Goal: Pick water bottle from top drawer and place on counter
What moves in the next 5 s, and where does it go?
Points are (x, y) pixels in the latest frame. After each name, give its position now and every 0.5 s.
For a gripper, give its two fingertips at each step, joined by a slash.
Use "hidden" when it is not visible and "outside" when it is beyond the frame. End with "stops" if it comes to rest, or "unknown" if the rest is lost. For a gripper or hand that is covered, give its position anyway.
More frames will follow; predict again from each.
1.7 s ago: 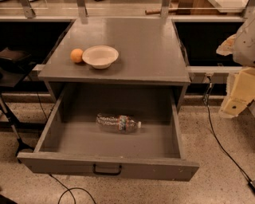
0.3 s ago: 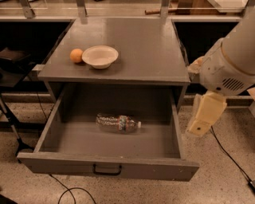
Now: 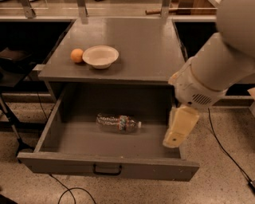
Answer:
clear plastic water bottle: (118, 123) (118, 123) (118, 123) (118, 123) (118, 123) (118, 123) (118, 123) (118, 123) (118, 125) (118, 128) (119, 128)
robot gripper with yellow fingers: (169, 145)/(169, 82) (138, 155)/(142, 97) (112, 155)/(118, 103) (105, 149)/(110, 102) (104, 142)/(109, 100) (107, 136)/(111, 98) (110, 135)/(115, 99) (112, 137)/(118, 104) (114, 136)/(119, 111) (116, 133)/(119, 118) (117, 132)/(119, 120)

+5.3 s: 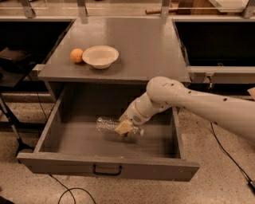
clear plastic water bottle: (119, 128) (126, 117) (135, 100) (142, 82) (141, 65) (134, 50) (122, 40) (115, 38) (115, 38) (121, 40) (127, 42)
robot gripper with yellow fingers: (118, 132)/(120, 120) (124, 122)/(127, 109) (133, 105)/(136, 91) (139, 87)/(142, 73) (137, 71)/(140, 57) (129, 56)/(133, 44) (115, 45)/(120, 35) (109, 42)/(114, 32) (108, 42)/(115, 32) (114, 44)/(121, 35) (119, 45)/(127, 37)

